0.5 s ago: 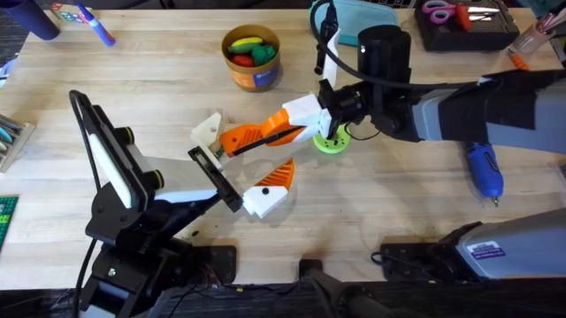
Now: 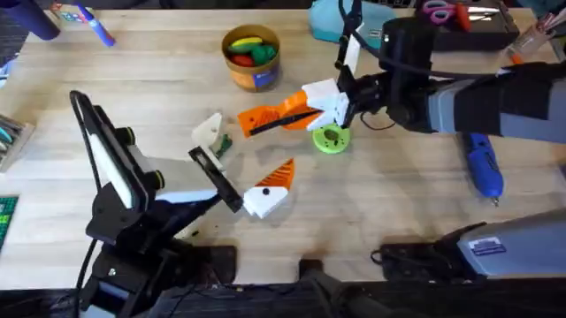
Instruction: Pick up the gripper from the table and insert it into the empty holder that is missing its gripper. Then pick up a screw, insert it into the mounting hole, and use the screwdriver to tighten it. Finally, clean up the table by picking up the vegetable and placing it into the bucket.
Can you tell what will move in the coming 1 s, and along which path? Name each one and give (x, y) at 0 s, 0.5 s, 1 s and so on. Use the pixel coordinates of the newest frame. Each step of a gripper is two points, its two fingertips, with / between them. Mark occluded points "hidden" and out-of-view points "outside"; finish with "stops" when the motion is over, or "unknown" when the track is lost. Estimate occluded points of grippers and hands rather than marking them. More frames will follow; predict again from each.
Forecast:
orange replacement gripper finger: (271, 117) (260, 135) (257, 135)
left gripper: (293, 158)/(219, 113) (298, 165)/(227, 118) (301, 173)/(233, 121)
right gripper: (278, 111)/(283, 127) (268, 126)/(273, 141) (265, 126)/(271, 140)

